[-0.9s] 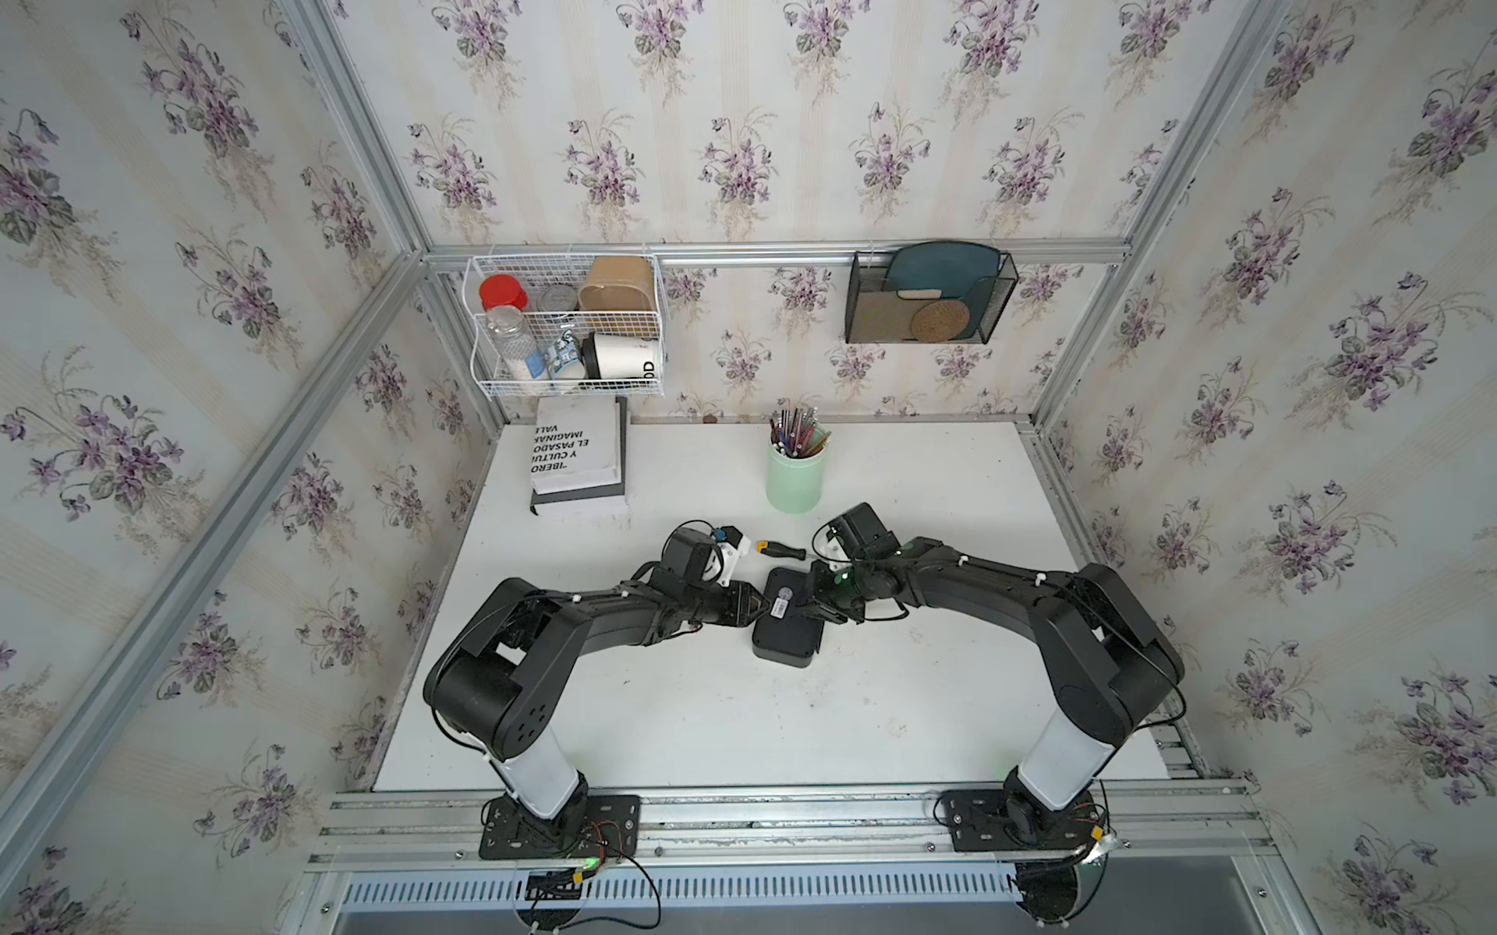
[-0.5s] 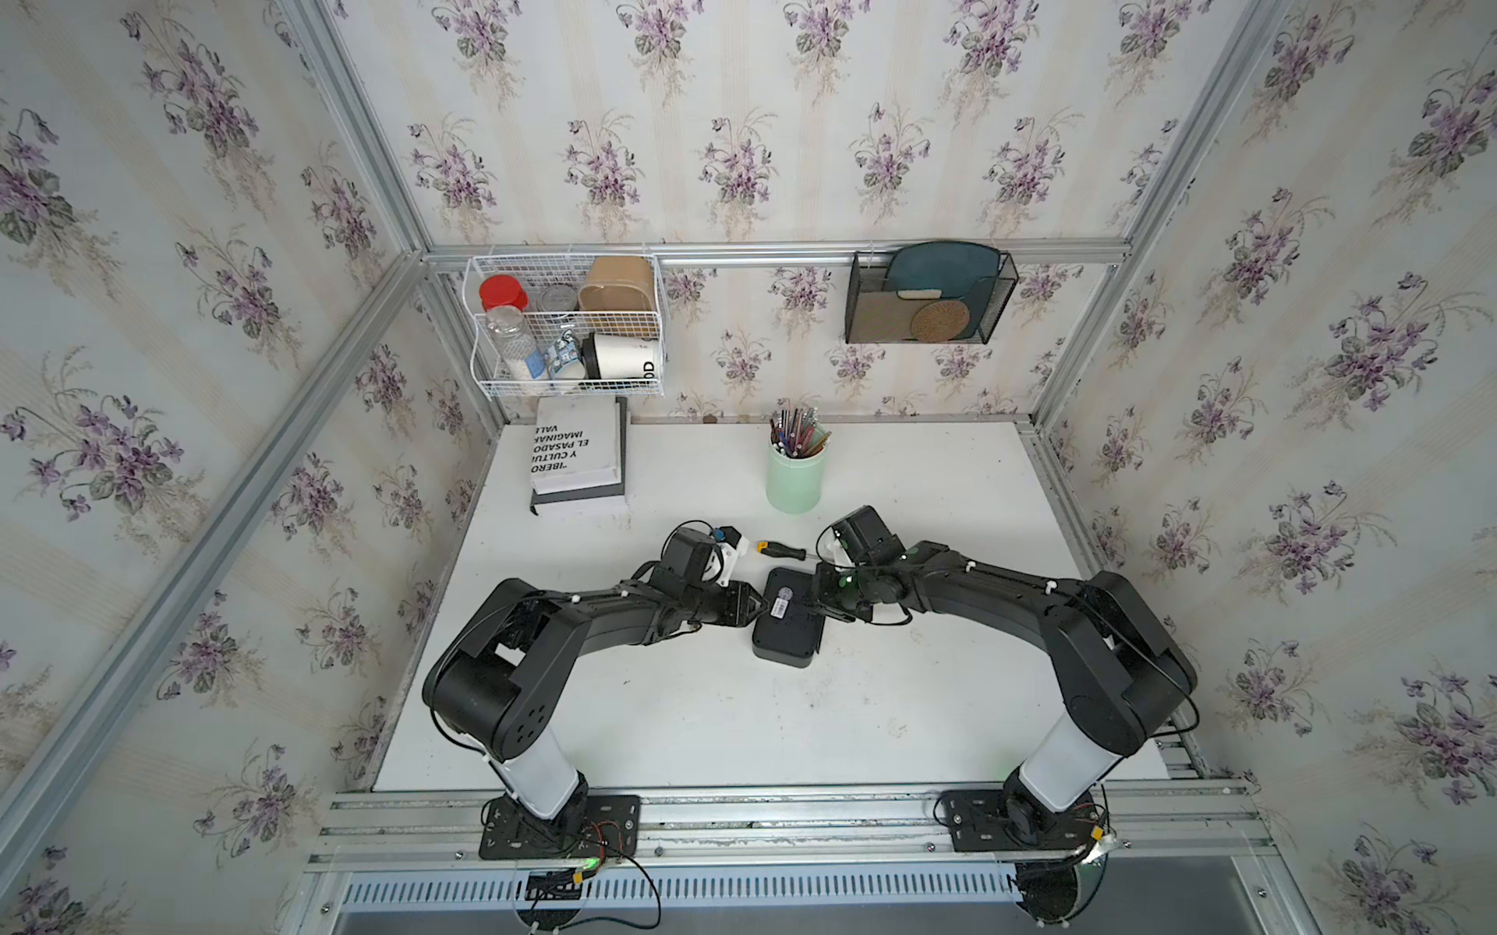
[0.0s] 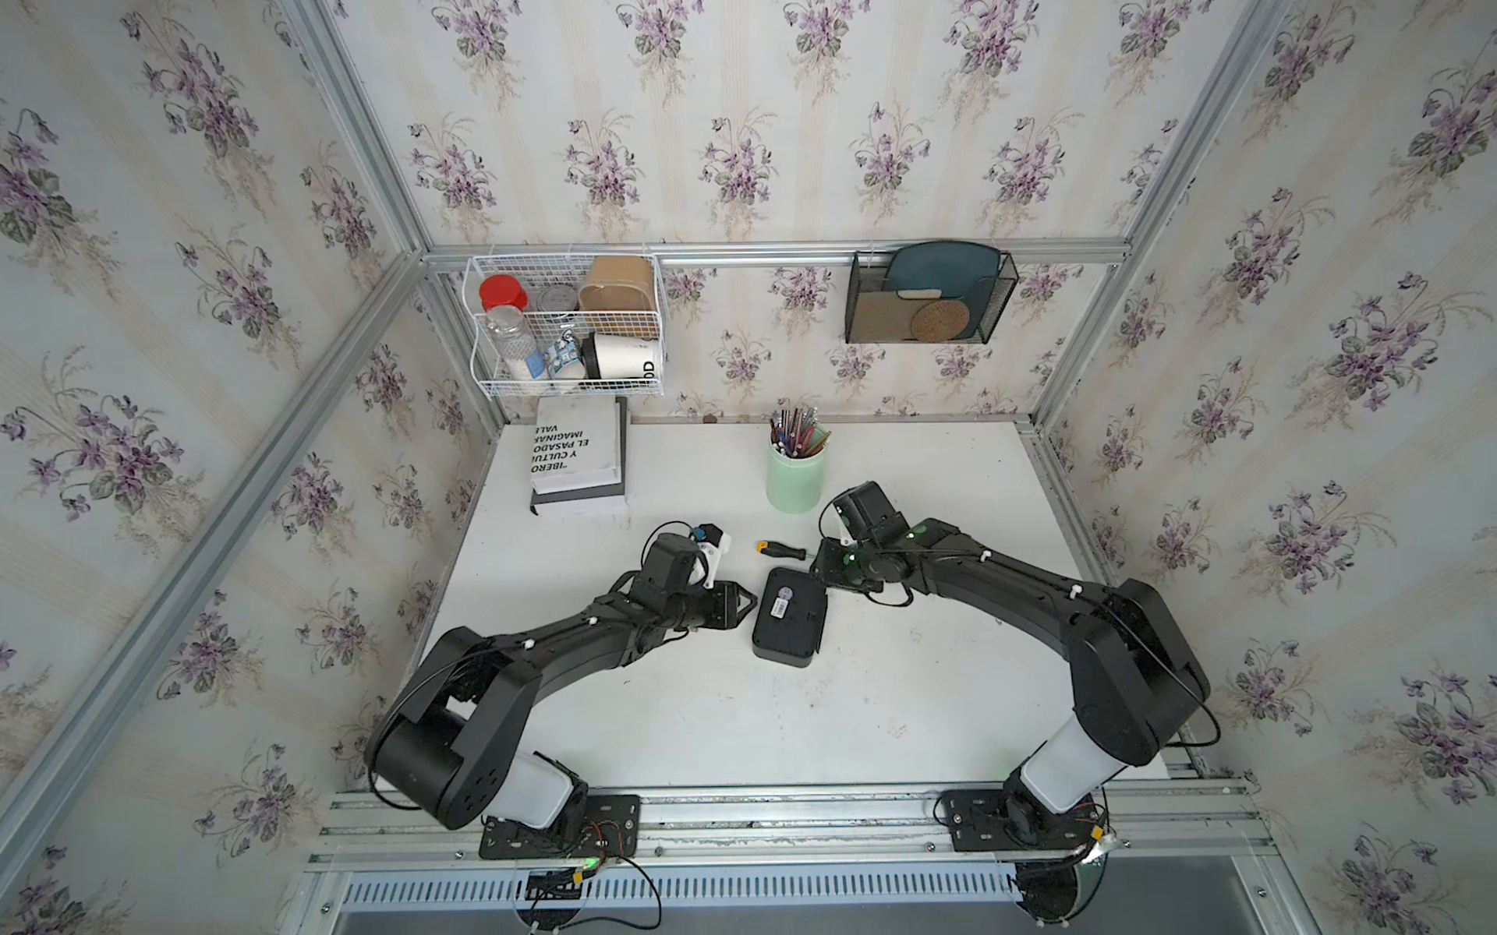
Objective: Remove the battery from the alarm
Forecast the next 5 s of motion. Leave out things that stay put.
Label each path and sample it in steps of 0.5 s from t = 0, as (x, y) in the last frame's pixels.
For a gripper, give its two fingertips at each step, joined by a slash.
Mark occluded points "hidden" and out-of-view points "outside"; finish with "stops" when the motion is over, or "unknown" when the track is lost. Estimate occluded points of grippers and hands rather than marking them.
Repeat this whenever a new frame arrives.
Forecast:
robot's left gripper: (741, 601)/(756, 602) (722, 627)/(740, 626) (718, 630)/(736, 628) (721, 635)/(741, 633) (727, 653)/(761, 644) (744, 649)/(776, 639) (767, 649)/(789, 638) (763, 614)/(781, 610) (754, 608)/(772, 626) (777, 629)/(785, 658) (784, 643)/(800, 689)
robot's right gripper: (809, 572)/(828, 576) (817, 582)/(838, 582) (814, 579)/(824, 579) (820, 577)/(823, 577) (820, 590)/(824, 590) (818, 590)/(821, 591) (820, 594)/(824, 594) (827, 580)/(845, 587) (898, 545)/(915, 557) (902, 546)/(921, 559) (928, 511)/(974, 533)

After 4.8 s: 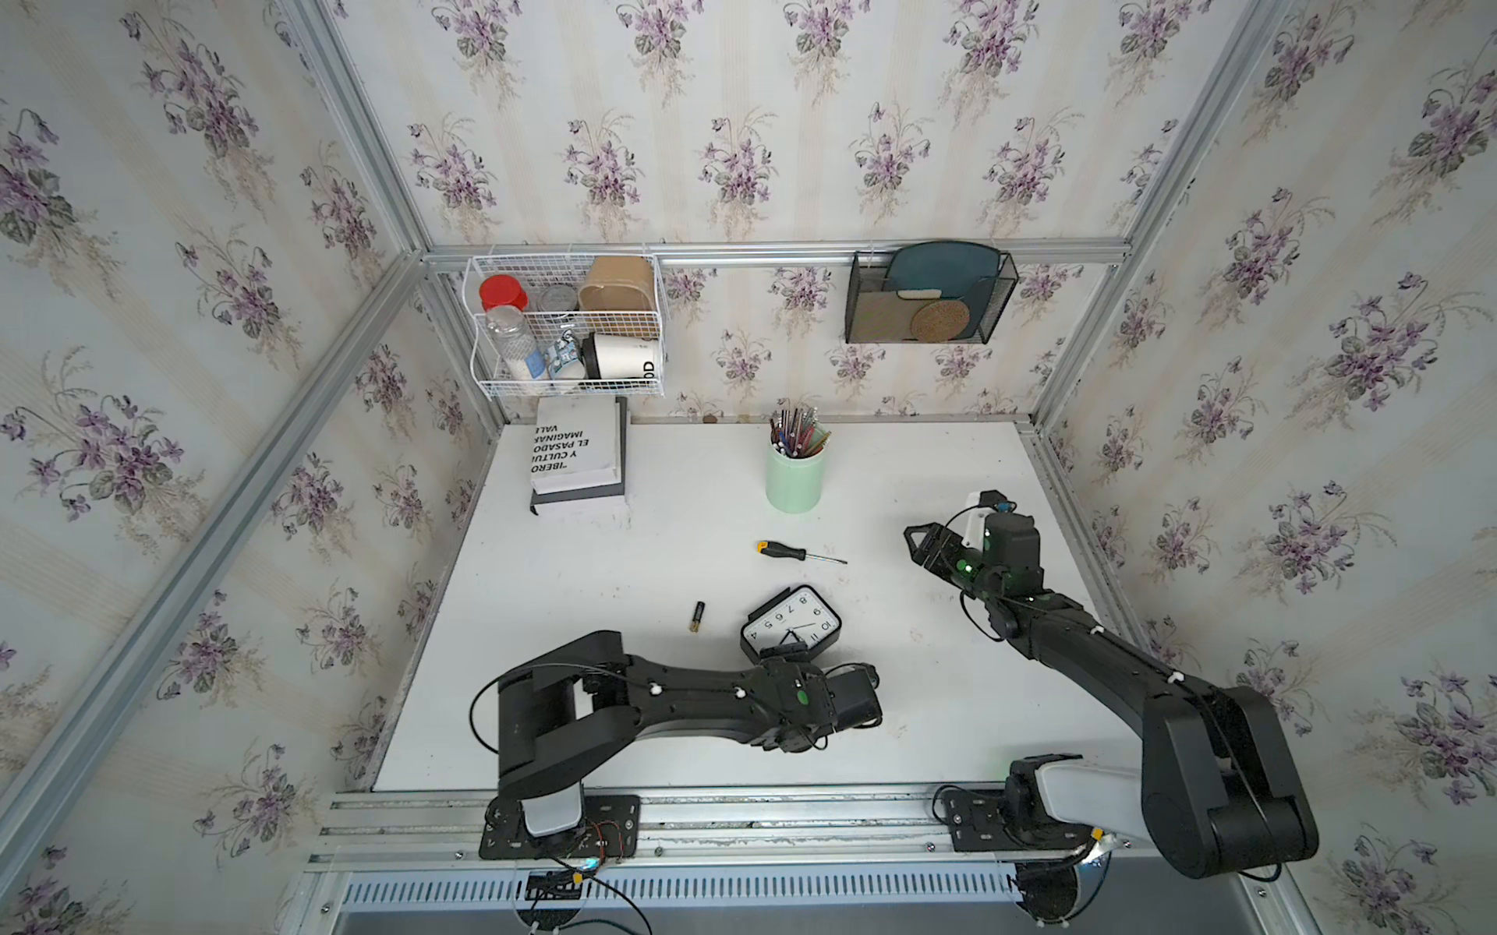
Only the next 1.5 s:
robot's left gripper: (783, 648)/(793, 691) (650, 539)/(695, 558) (570, 561)/(617, 562) (564, 542)/(611, 540)
robot's right gripper: (907, 531)/(936, 548) (974, 533)/(1031, 556) (957, 547)/(1014, 557) (955, 533)/(1012, 540)

